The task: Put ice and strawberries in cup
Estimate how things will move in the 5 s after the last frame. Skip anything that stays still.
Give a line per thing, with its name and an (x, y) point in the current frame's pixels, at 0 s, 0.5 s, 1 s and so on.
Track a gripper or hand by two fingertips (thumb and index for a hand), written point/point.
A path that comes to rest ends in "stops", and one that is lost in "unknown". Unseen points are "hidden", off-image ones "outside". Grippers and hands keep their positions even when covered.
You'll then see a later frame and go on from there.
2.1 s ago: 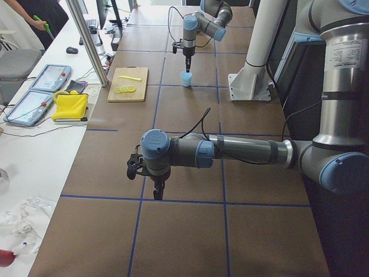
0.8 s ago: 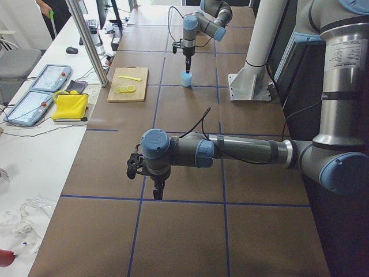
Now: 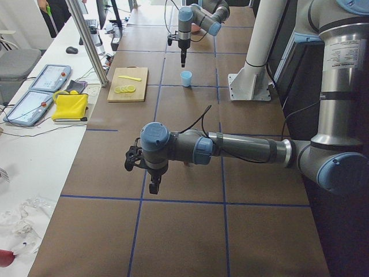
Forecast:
green-handled reacher tool: (52, 20) (49, 27) (46, 34) (44, 37) stops
human hand on the left: (48, 4)/(47, 11) (45, 13)/(44, 20) (42, 23)/(41, 29) (40, 26)/(39, 32) (40, 25)/(38, 30) stops
robot's left gripper: (157, 190)/(162, 169) (164, 172)/(167, 154) (175, 168)/(176, 151) (181, 163)/(181, 148) (186, 165)/(185, 151) (184, 166)/(184, 152) (184, 165)/(184, 152) (185, 166)/(185, 153) (186, 167)/(186, 154) stops
robot's right gripper: (183, 67)/(183, 60) (178, 42)/(178, 36) (177, 28)/(176, 22) (178, 20)/(176, 14) (178, 15)/(176, 10) stops

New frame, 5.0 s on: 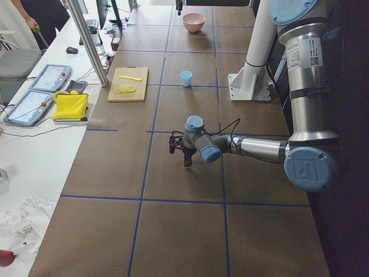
human hand on the right: (64, 5)/(66, 9) outside outside (49, 1)/(52, 2) outside outside outside outside outside outside (48, 1)/(50, 3)
robot's left gripper: (187, 166)/(187, 157) (187, 160)/(187, 155) (187, 137)/(187, 132) (184, 97)/(183, 93) (187, 80)/(186, 77) (186, 75)/(185, 72) (188, 74)/(187, 71) (189, 74)/(187, 66) (183, 75)/(181, 66) (173, 95)/(175, 85) (161, 122)/(166, 111)
robot's right gripper: (178, 15)/(176, 10) (178, 15)/(176, 10) (178, 12)/(176, 7) (179, 7)/(178, 2) (181, 3)/outside (182, 1)/outside (182, 1)/outside (182, 0)/outside (181, 0)/outside (182, 1)/outside (183, 2)/outside

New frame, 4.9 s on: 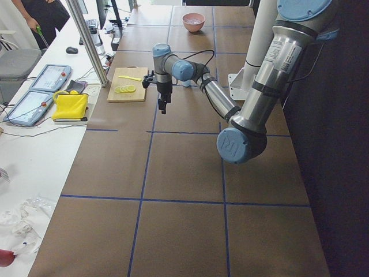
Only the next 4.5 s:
robot's left gripper: (165, 114)/(169, 103) (153, 149)/(160, 134) (157, 190)/(164, 171) (161, 199)/(166, 179) (160, 203)/(164, 182) (164, 213)/(168, 191) (166, 214)/(170, 192) (168, 211)/(171, 189) stops

